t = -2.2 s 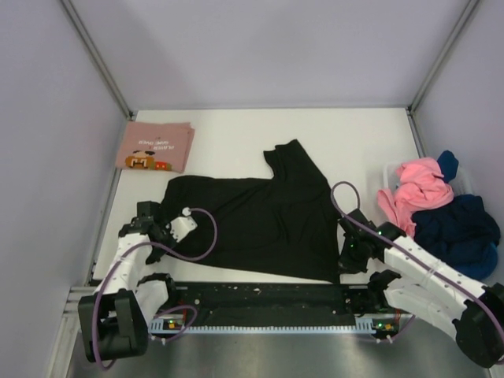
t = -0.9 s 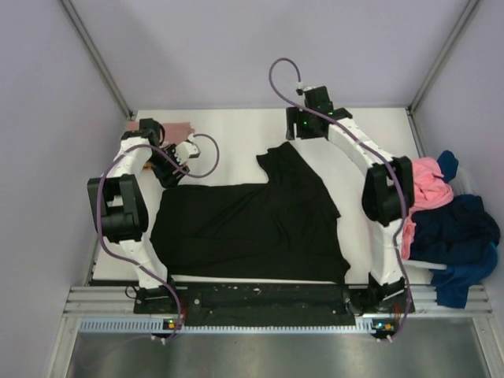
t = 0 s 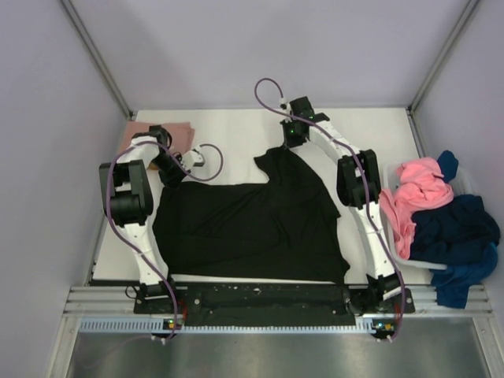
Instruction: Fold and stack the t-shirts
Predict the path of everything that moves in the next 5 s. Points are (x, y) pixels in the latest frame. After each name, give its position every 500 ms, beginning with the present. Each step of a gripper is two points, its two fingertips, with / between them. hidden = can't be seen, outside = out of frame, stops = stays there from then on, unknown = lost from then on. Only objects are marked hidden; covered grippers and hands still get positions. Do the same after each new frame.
black t-shirt with brush-stroke print: (252, 227) (250, 231) (248, 238) (248, 241) stops
robot's left gripper: (177, 188)/(177, 189) (173, 188)/(173, 188) (166, 203)/(166, 203) (163, 210)/(163, 210) (163, 217)/(163, 217) (157, 223)/(160, 233) (210, 189)/(211, 199) (295, 219)/(299, 227) (303, 230)/(305, 234) (302, 233)/(302, 233) (289, 247)/(289, 247)
robot's right gripper: (284, 149)/(284, 149) (298, 173)/(298, 172) (322, 216)/(323, 216) (330, 237)/(331, 237) (335, 244)/(335, 245) (331, 255)/(332, 255) (330, 254)/(331, 254) (329, 260)/(329, 260) (327, 258)/(327, 259) (327, 257)/(327, 257) (318, 263)/(318, 263)

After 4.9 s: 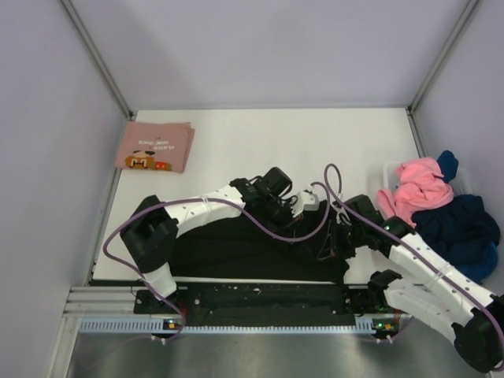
black t-shirt with brush-stroke print: (248, 244) (248, 244) (248, 244) (248, 244) (248, 244) (248, 244) (248, 244) (248, 244) (248, 241) (248, 228) (249, 207)
robot's left gripper: (294, 242)/(294, 242) (280, 248)/(280, 248) (280, 232)/(280, 232) (277, 224)/(277, 224) (277, 218)/(277, 218) (266, 202)/(275, 212) (282, 237)/(282, 238) (272, 227)/(277, 238) (215, 178)/(226, 189) (173, 194)/(186, 204) (163, 212)/(176, 221)
robot's right gripper: (319, 257)/(320, 257) (316, 270)/(317, 270) (320, 243)/(321, 243) (325, 224)/(325, 224) (325, 223)/(325, 223) (325, 213)/(337, 213) (321, 246)/(321, 246) (330, 231)/(336, 234) (328, 215)/(335, 217) (311, 164)/(311, 165) (303, 128)/(316, 130)

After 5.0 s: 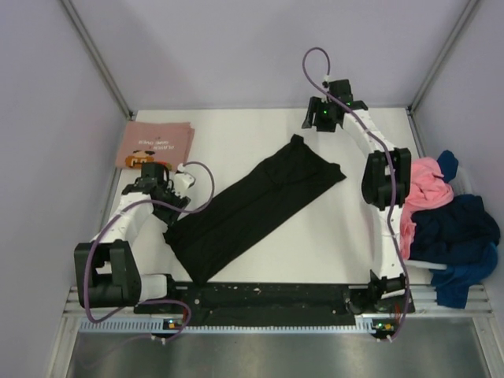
black t-shirt with brush-stroke print: (249, 207) (249, 207) (259, 205) (278, 193) (278, 193) (278, 193) (279, 194) (283, 185) (282, 178) (282, 174) (282, 172)
robot's left gripper: (163, 212)/(176, 221) (173, 230)/(173, 230) (192, 246)/(193, 248) (202, 243)/(204, 256) (223, 227)/(219, 245) (223, 242)/(216, 259) (221, 256)/(221, 256) (239, 226)/(239, 226) (254, 173)/(254, 173) (258, 164)/(258, 164) (257, 157)/(257, 167)
robot's right gripper: (303, 128)/(317, 130) (332, 169)/(346, 171) (328, 149)/(328, 149) (328, 128)/(344, 130) (294, 176)/(306, 159) (276, 272)/(270, 250) (275, 269)/(275, 269) (283, 243)/(283, 242) (299, 193)/(300, 192) (304, 184)/(305, 184) (302, 177)/(303, 176)

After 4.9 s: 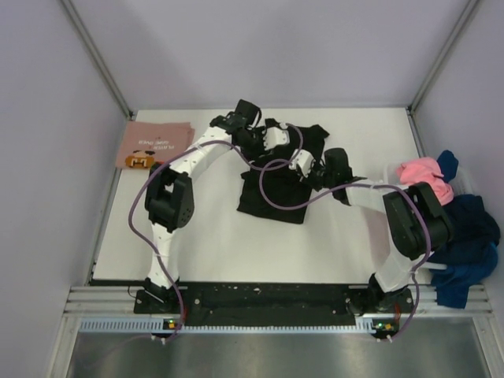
black t-shirt with brush-stroke print: (282, 172) (282, 172) (282, 172) (282, 172) (282, 172) (283, 170) (283, 167) (283, 166) (283, 166) (284, 166) (281, 192)
robot's left gripper: (258, 150)/(260, 160) (254, 173)/(253, 177) (253, 178)/(251, 188) (253, 185)/(251, 192) (253, 182)/(253, 182) (258, 164)/(258, 164) (257, 153)/(257, 156) (254, 138)/(259, 150) (252, 195)/(249, 209) (248, 201)/(248, 201) (236, 225)/(236, 225)
robot's right gripper: (303, 177)/(303, 176) (301, 179)/(301, 178) (301, 179)/(301, 178) (301, 180)/(301, 179) (301, 180)/(302, 179) (305, 177)/(305, 176) (310, 176)/(315, 169) (314, 157)/(325, 145) (299, 214)/(301, 197) (301, 213)/(301, 213) (296, 242)/(296, 242)

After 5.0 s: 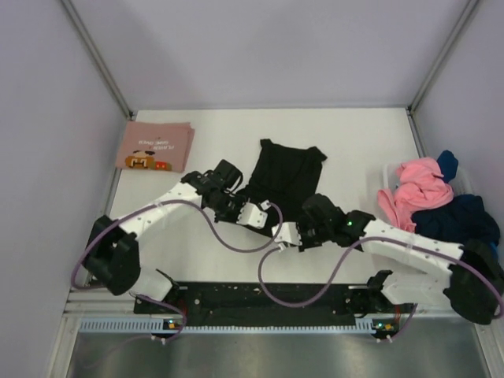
black t-shirt with brush-stroke print: (281, 190) (274, 220) (273, 208) (276, 202) (277, 199) (277, 198) (277, 198) (267, 198) (221, 171) (195, 152) (179, 145)
robot's left gripper: (238, 221)/(238, 221) (233, 232)/(233, 232) (249, 174)/(249, 174) (253, 171)/(253, 171) (245, 151)/(252, 159) (241, 170)/(257, 176) (255, 188)/(262, 188) (249, 190)/(249, 190) (203, 165)/(203, 165) (183, 139)/(183, 139) (168, 130)/(168, 130)
robot's right gripper: (296, 239)/(296, 238) (297, 254)/(297, 253) (308, 196)/(308, 196) (312, 189)/(312, 189) (316, 177)/(326, 173) (317, 191)/(330, 191) (310, 201)/(323, 203) (311, 192)/(327, 193) (314, 194)/(338, 194) (316, 195)/(341, 195) (318, 196)/(343, 195)

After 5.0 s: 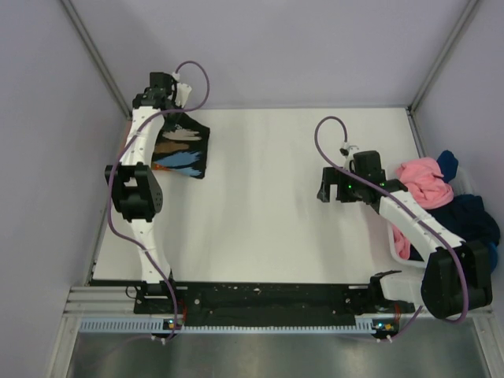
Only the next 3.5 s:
black t-shirt with brush-stroke print: (178, 145) (169, 142) (154, 139) (149, 142) stops
robot's left gripper: (167, 130)/(167, 130) (157, 121)/(157, 121) (135, 120)/(135, 120) (110, 119)/(132, 127) (131, 129)/(156, 140) (175, 195)/(198, 207) (176, 203)/(200, 210) (174, 200)/(198, 206)
robot's right gripper: (318, 196)/(343, 195) (320, 197)/(345, 195) (321, 198)/(346, 196) (321, 199)/(347, 197) (325, 195)/(352, 192) (326, 196)/(352, 194) stops

